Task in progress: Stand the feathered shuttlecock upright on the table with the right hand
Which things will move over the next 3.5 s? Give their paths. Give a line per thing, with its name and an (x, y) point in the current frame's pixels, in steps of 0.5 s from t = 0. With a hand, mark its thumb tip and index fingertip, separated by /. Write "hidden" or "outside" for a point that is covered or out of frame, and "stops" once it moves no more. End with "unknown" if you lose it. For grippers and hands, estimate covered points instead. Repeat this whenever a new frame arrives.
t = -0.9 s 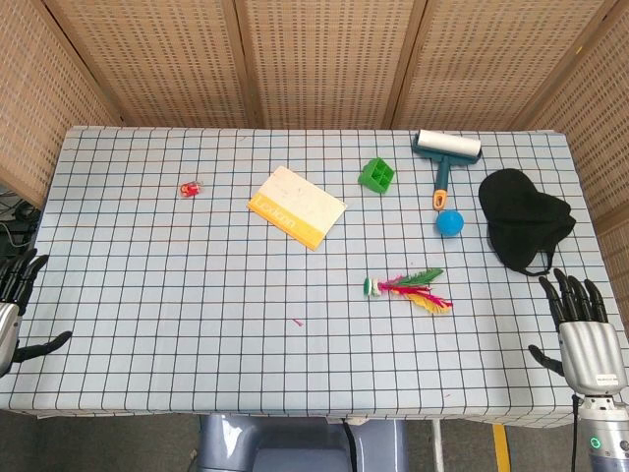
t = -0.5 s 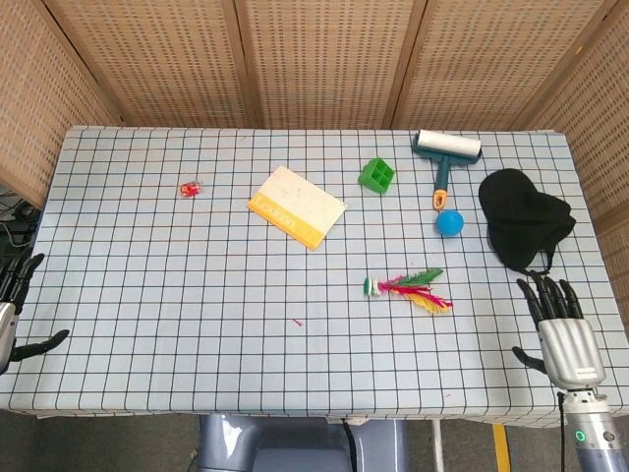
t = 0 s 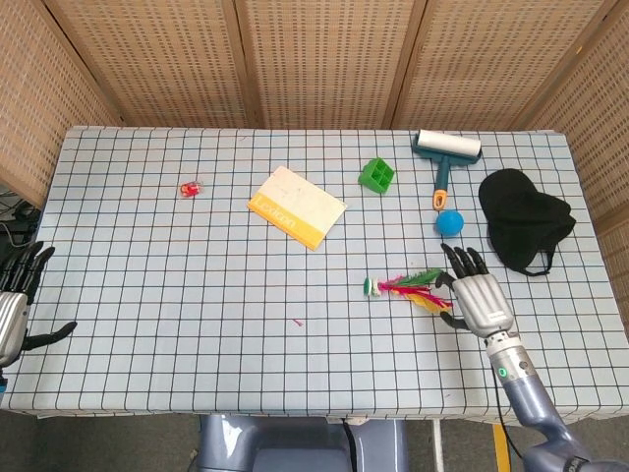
colorful feathered shuttlecock: (409, 290) (409, 290) (408, 288) (403, 283) (394, 277) (382, 274) (367, 278) (364, 280)
right robot hand: (441, 314)/(437, 285) (427, 309)/(425, 286) (428, 301)/(426, 285) (428, 289)/(426, 277) (407, 272)/(405, 260) (386, 266)/(384, 256) (386, 286)/(374, 256) (391, 303)/(367, 244)

